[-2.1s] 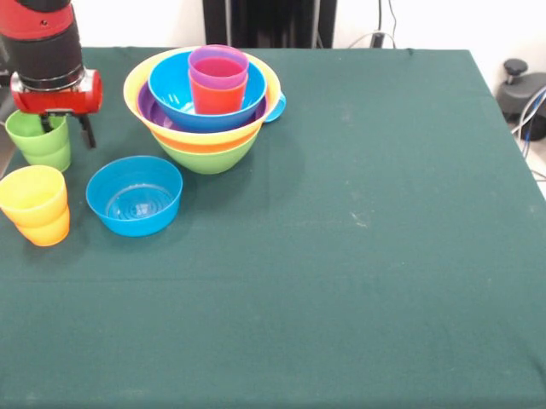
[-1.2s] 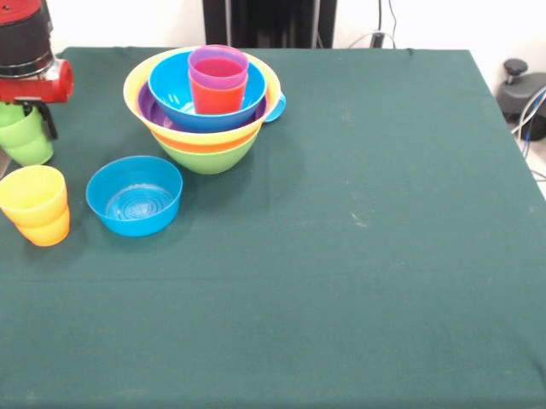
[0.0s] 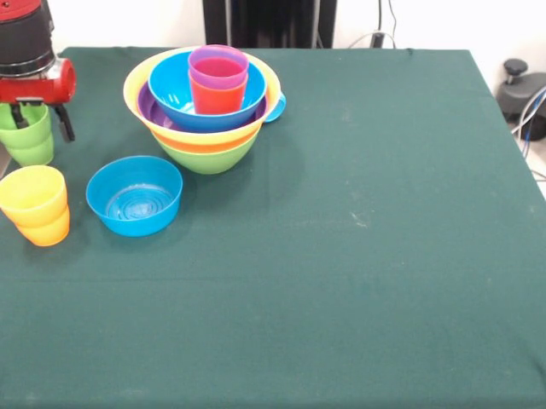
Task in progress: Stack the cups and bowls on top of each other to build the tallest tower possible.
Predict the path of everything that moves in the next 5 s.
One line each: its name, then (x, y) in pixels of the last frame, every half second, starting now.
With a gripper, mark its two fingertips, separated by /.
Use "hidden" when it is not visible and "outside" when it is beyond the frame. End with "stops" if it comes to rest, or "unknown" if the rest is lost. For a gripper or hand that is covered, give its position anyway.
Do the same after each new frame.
green cup: (22, 134) (22, 134) (16, 132) (15, 131) (30, 124) (34, 98) (37, 73) (52, 55) (86, 41) (127, 23) (166, 12)
robot gripper: (26, 138)/(71, 141) (26, 137)/(70, 140) (26, 133)/(46, 135) (25, 131)/(45, 134) (41, 121)/(61, 124) (48, 94)/(67, 98) (52, 69)/(72, 72) (68, 49)/(88, 53) (103, 33)/(123, 36) (145, 14)/(164, 17) (185, 3)/(203, 6)

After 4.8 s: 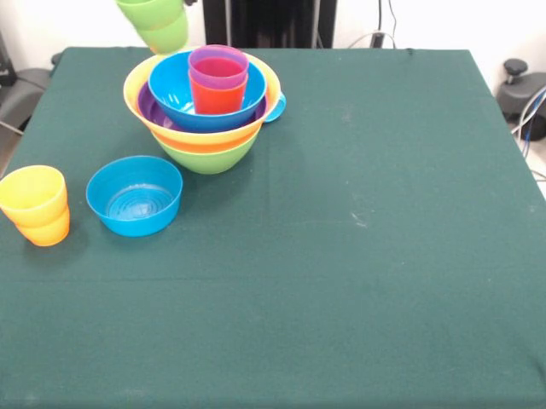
green cup: (154, 11) (185, 14) (206, 16) (205, 16) (210, 24) (209, 29) (201, 27) (183, 12) (178, 0) (182, 0) (184, 1)
purple cup: (218, 75) (218, 75) (218, 75) (217, 74) (220, 71) (219, 71) (216, 70) (206, 72) (195, 86) (202, 90) (201, 90)
robot gripper: (172, 1)/(191, 4) (203, 6)/(222, 9) (224, 10)/(242, 13) (221, 11)/(239, 13) (227, 21)/(244, 24) (227, 27)/(242, 30) (218, 26)/(234, 28) (199, 10)/(216, 13) (195, 0)/(212, 0) (198, 0)/(215, 0) (200, 0)/(217, 1)

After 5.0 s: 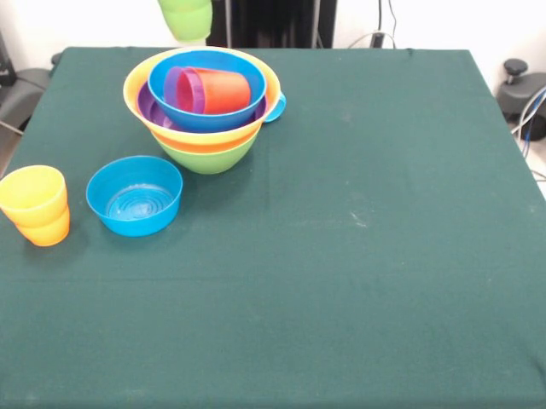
green cup: (184, 1) (186, 9) (177, 23) (171, 34) (168, 42) (163, 43) (154, 63) (152, 69) (153, 70) (178, 63) (220, 61)
purple cup: (201, 90) (201, 90) (202, 91) (203, 91) (205, 92) (207, 94) (213, 101) (211, 103) (207, 103) stops
red-orange cup: (213, 91) (213, 91) (214, 91) (215, 92) (217, 92) (217, 94) (214, 98) (210, 99) (207, 100) stops
robot gripper: (200, 0)/(218, 1) (202, 8)/(219, 11) (193, 22)/(210, 24) (187, 33)/(203, 36) (181, 40)/(198, 44) (177, 40)/(195, 44) (169, 59)/(188, 63) (168, 65)/(187, 68) (171, 64)/(191, 67) (197, 56)/(216, 59) (241, 54)/(260, 57)

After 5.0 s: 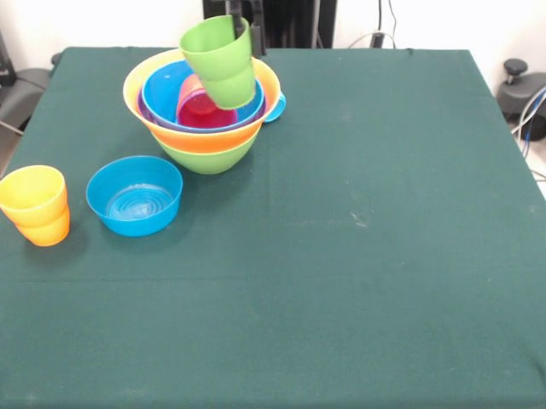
green cup: (219, 61) (230, 61) (209, 61) (196, 65) (192, 73) (188, 80) (190, 77) (194, 68) (190, 69) (186, 88) (196, 102)
robot gripper: (240, 54)/(259, 56) (251, 57)/(270, 60) (229, 58)/(247, 61) (216, 63)/(234, 66) (212, 76)/(230, 78) (208, 86)/(226, 89) (210, 83)/(227, 85) (213, 74)/(231, 77) (209, 77)/(227, 79) (206, 96)/(225, 99) (217, 111)/(235, 113)

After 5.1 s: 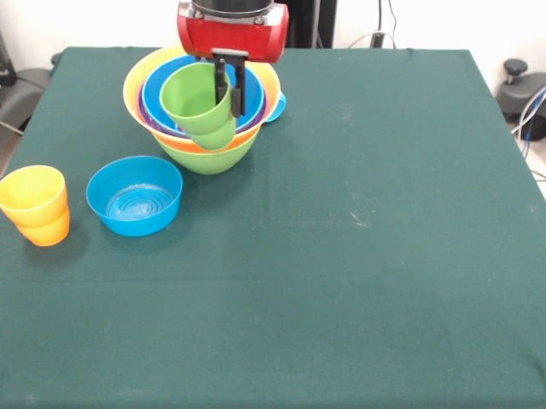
green cup: (199, 105) (208, 102) (198, 96) (179, 84) (173, 77) (171, 92) (171, 112) (171, 115) (166, 117) (172, 119) (190, 121)
robot gripper: (219, 113)/(238, 116) (230, 111)/(248, 113) (219, 105)/(238, 108) (200, 94)/(218, 97) (193, 89)/(211, 92) (189, 102)/(207, 107) (190, 117)/(209, 121) (189, 119)/(207, 124) (186, 121)/(204, 125) (191, 122)/(209, 127) (209, 125)/(228, 129)

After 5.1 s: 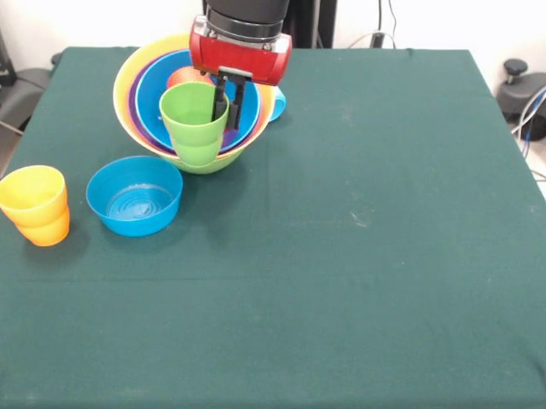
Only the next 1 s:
green cup: (195, 122) (200, 121) (224, 94)
robot gripper: (213, 126)/(232, 130) (219, 125)/(238, 129) (242, 98)/(260, 102)

